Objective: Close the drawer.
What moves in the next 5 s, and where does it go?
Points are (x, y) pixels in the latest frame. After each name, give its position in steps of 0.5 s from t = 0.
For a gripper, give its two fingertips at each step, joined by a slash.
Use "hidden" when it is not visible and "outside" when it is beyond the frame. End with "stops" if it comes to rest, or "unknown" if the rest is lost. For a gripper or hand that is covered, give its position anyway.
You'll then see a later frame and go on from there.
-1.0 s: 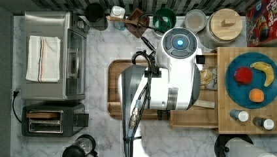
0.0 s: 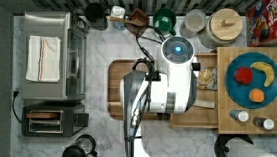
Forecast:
wooden drawer with black handle: (193, 90) (193, 90) (193, 90) (193, 90) (193, 90) (197, 90) (208, 90) (221, 90) (235, 90) stops
bag of potato chips: (200, 78) (200, 78) (200, 78) (200, 78) (200, 78) (204, 78) (214, 78) hidden hidden hidden hidden
pale rectangular bar: (202, 104) (202, 104) (202, 104) (202, 104) (202, 104) (206, 104) (216, 104) hidden hidden hidden hidden
gripper: (168, 86)/(157, 76) (160, 90)/(141, 80) (140, 82)/(127, 79) (137, 87)/(133, 87) (148, 90)/(144, 90) (162, 91)/(159, 91) (172, 89)/(169, 90) (187, 88)/(184, 89) (203, 86)/(200, 87) stops

